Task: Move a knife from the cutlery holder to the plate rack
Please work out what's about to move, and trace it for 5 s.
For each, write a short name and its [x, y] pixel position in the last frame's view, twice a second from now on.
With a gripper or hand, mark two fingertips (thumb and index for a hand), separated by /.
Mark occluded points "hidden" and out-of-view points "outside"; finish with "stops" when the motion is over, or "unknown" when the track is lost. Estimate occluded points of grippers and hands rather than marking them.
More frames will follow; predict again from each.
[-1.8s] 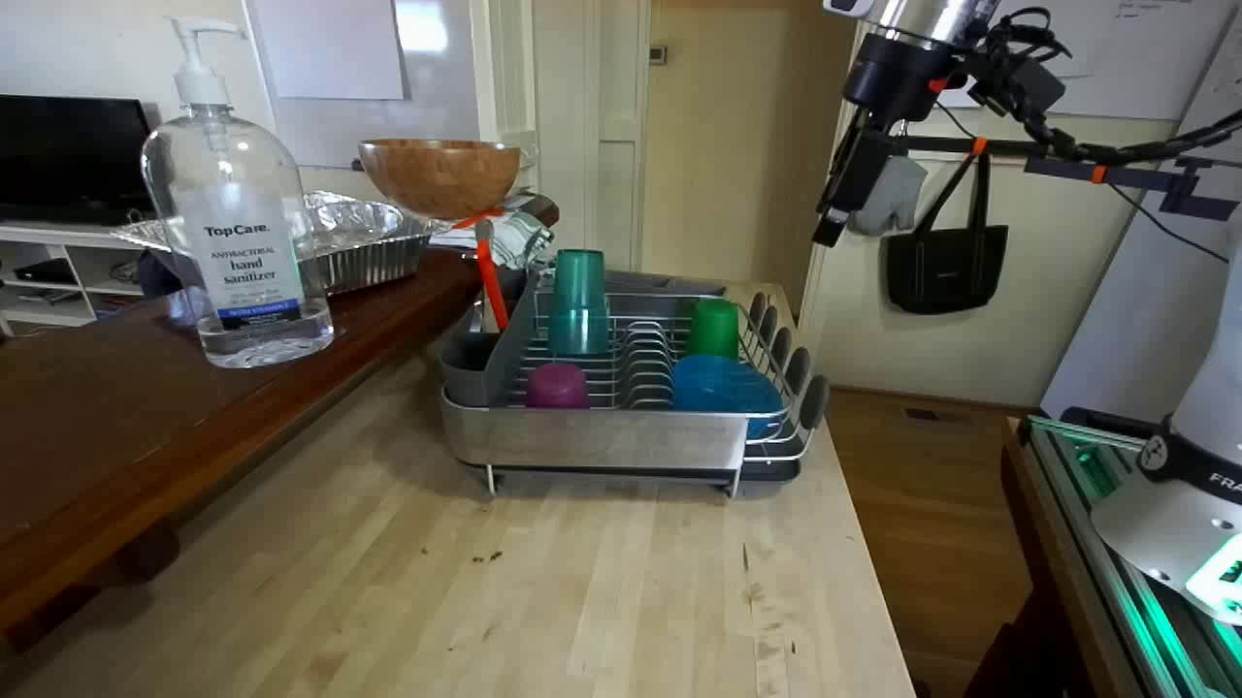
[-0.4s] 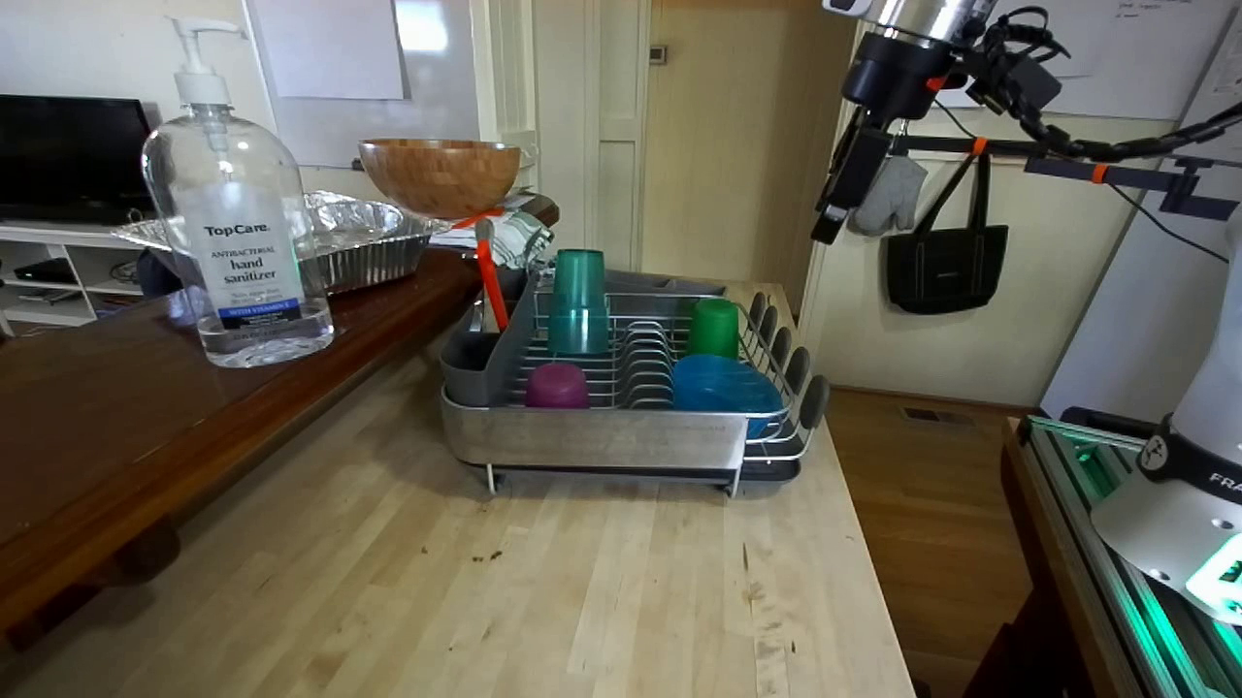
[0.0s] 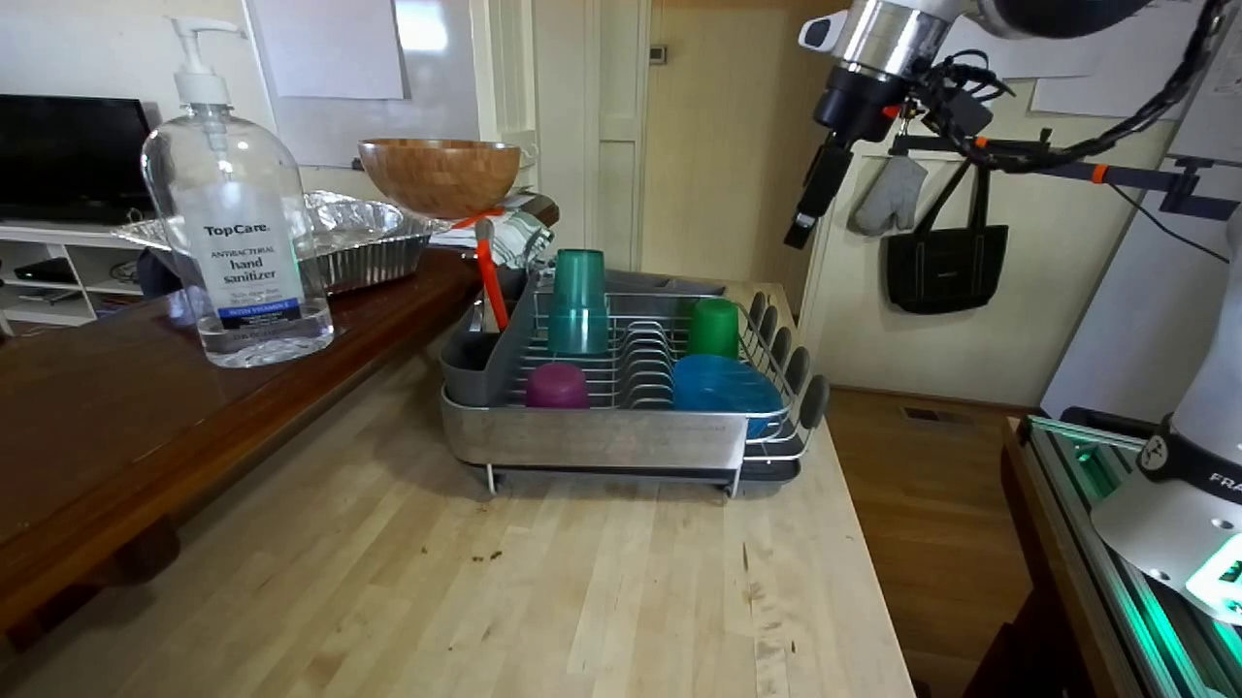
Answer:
human hand: outside [1167, 254]/[1147, 270] [1112, 260]/[1087, 275] outside outside outside outside outside outside outside outside
gripper: [799, 226]/[793, 248] [769, 251]/[770, 274] [771, 278]/[766, 291] [760, 285]/[753, 296] [730, 258]/[718, 270] [680, 254]/[671, 265] [666, 280]/[660, 289] [666, 293]/[660, 301] [670, 295]/[664, 301] [668, 301]/[664, 306] [676, 299]/[674, 301]

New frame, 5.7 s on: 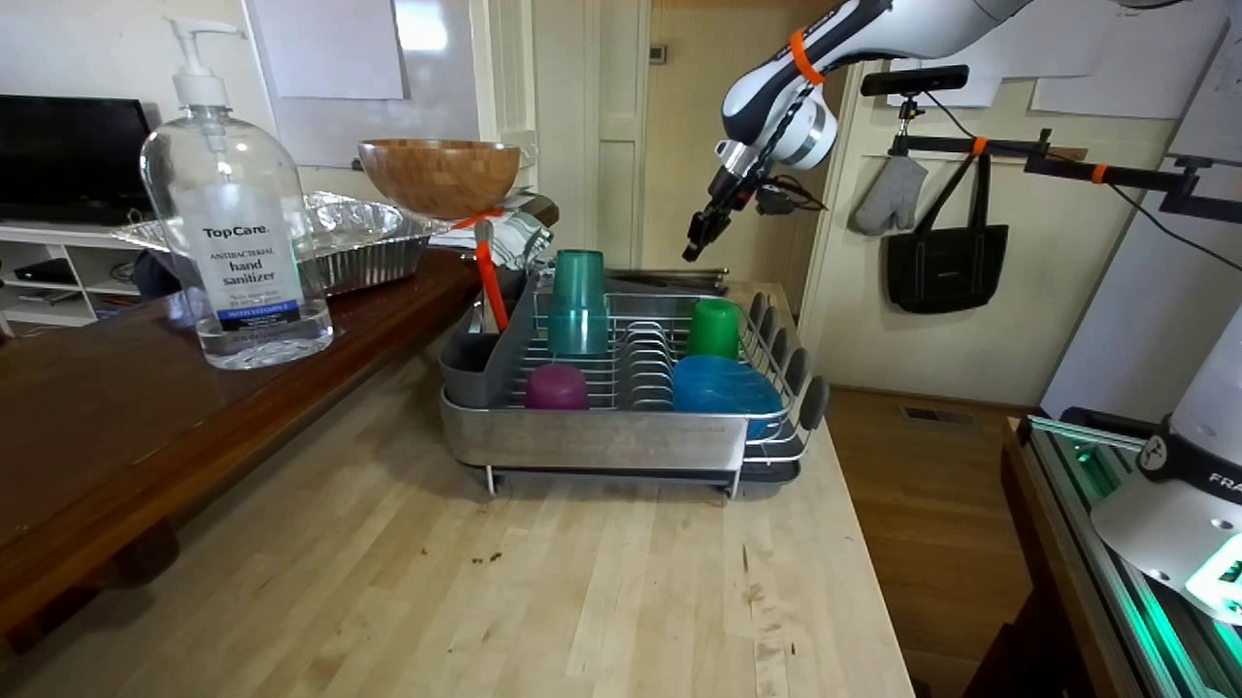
gripper: [691, 260]/[688, 261] [682, 238]/[678, 239] [697, 259]/[693, 260] [728, 271]/[709, 274] [739, 270]/[703, 272] [737, 290]/[698, 292] [741, 287]/[698, 287] [731, 273]/[687, 268] [718, 272]/[674, 265] [714, 278]/[673, 273] [715, 289]/[682, 286]

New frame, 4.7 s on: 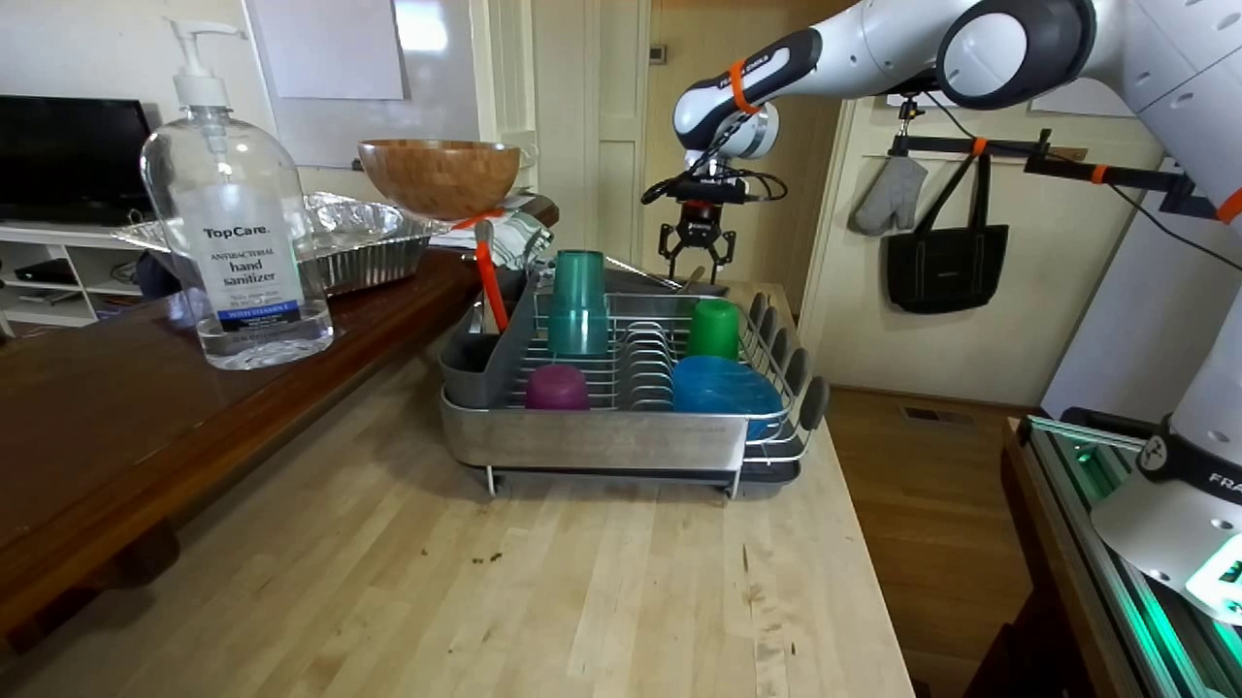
silver table knife: [689, 285] [692, 285] [694, 285] [695, 255] [678, 213] [658, 168] [657, 147] [661, 151] [638, 87] [611, 85] [584, 93]
gripper: [713, 284]/[675, 280] [712, 292]/[687, 289] [700, 294]/[693, 294] [702, 273]/[695, 272] [685, 219]/[678, 218] [666, 180]/[659, 178] [671, 166]/[664, 165] [676, 170]/[669, 169] [656, 115]/[648, 115] [609, 46]/[601, 47] [589, 127]/[581, 129]

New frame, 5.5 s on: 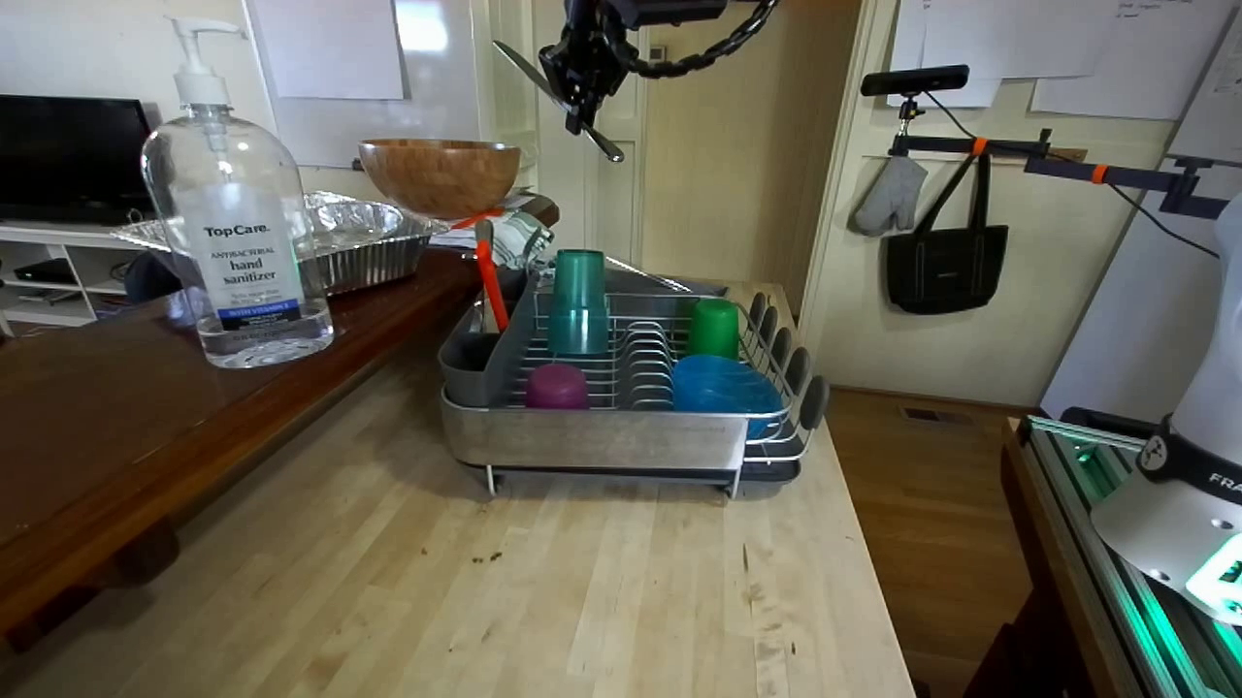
silver table knife: [559, 101] [561, 73] [597, 100] [605, 111] [603, 83] [600, 57] [582, 39] [548, 24] hidden hidden hidden
gripper: [583, 128]/[575, 130] [580, 103]/[569, 105] [654, 146]/[643, 153] [639, 159]/[629, 166] [694, 143]/[682, 151] [638, 87]/[626, 97] [618, 68]/[606, 78] [586, 48]/[573, 58] [486, 61]/[470, 69] [388, 148]/[370, 151] [358, 187]/[340, 190]

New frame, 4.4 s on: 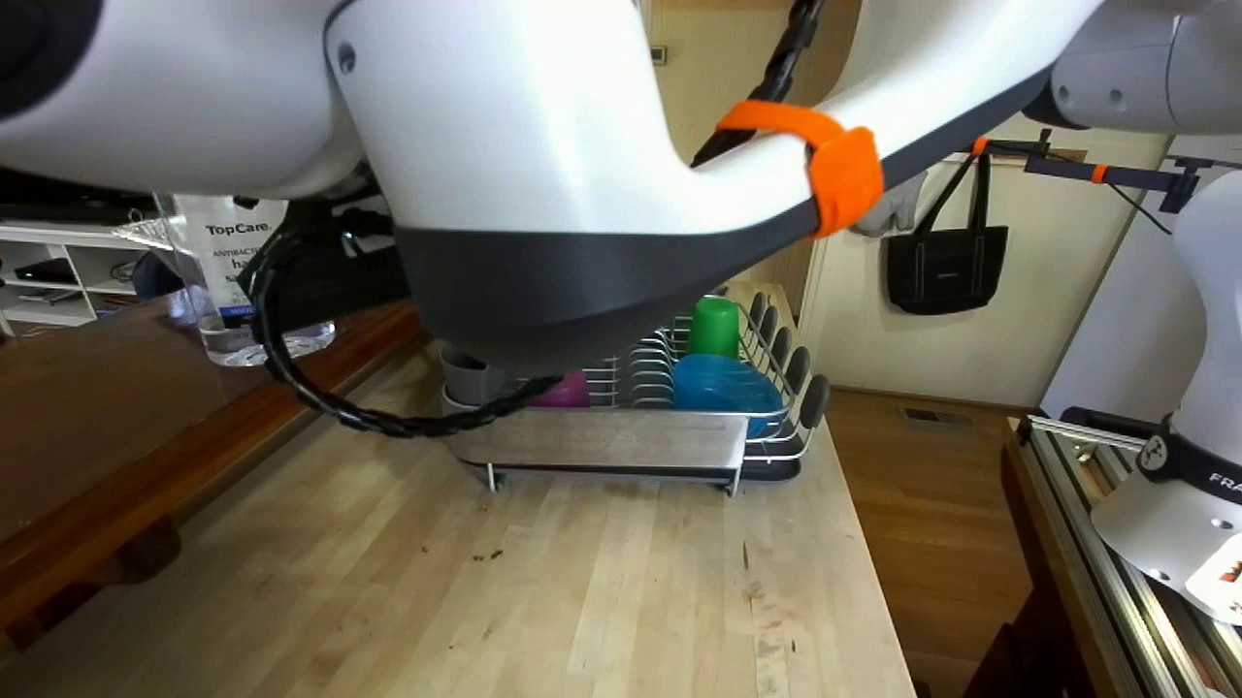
silver table knife: hidden hidden [380, 229] [417, 291] [408, 182] [402, 124] [396, 128] hidden hidden [387, 213] [409, 246]
gripper: [397, 140]/[380, 144] [362, 175]/[344, 179] [399, 282]/[382, 286] [426, 335]/[412, 339] [421, 238]/[405, 241] [436, 192]/[420, 198] [437, 205]/[422, 211] [430, 215]/[414, 222] [402, 237]/[385, 243] [422, 265]/[407, 270] [428, 270]/[414, 275]

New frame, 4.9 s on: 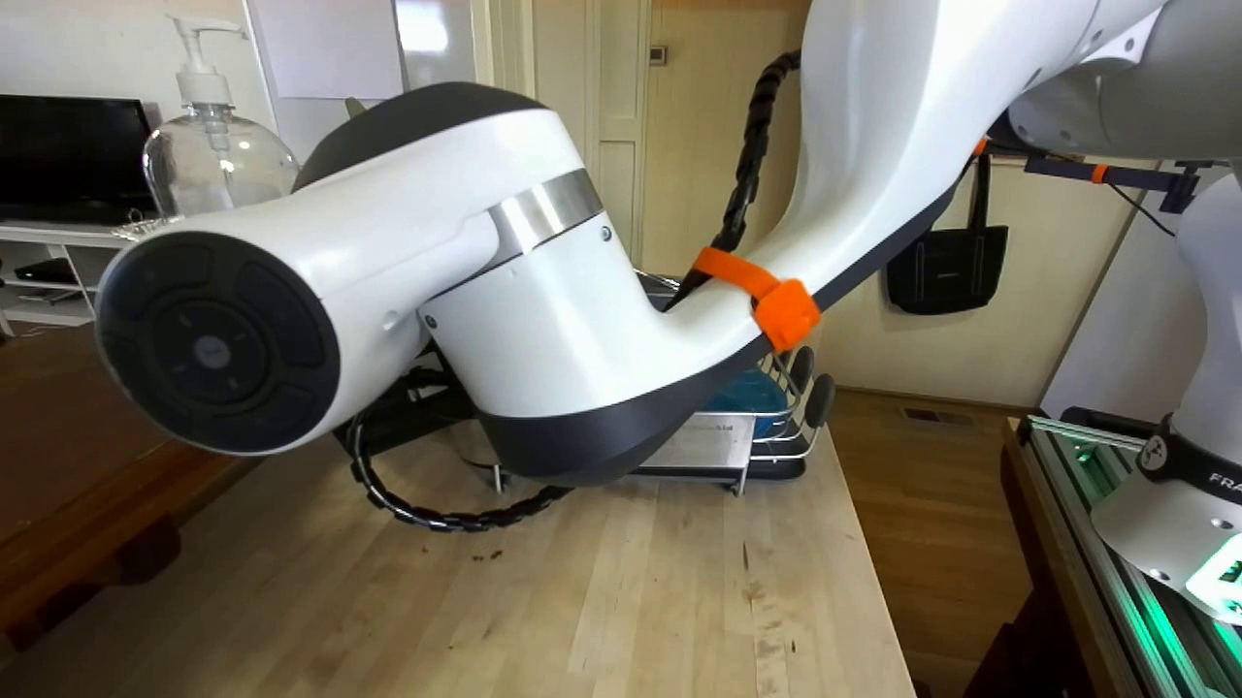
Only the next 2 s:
silver table knife: [408, 242] [418, 271] [425, 301] hidden hidden
gripper: [428, 269]/[414, 274] [444, 290]/[430, 296] [458, 323]/[444, 330] [488, 323]/[432, 353] [523, 251]/[435, 277]

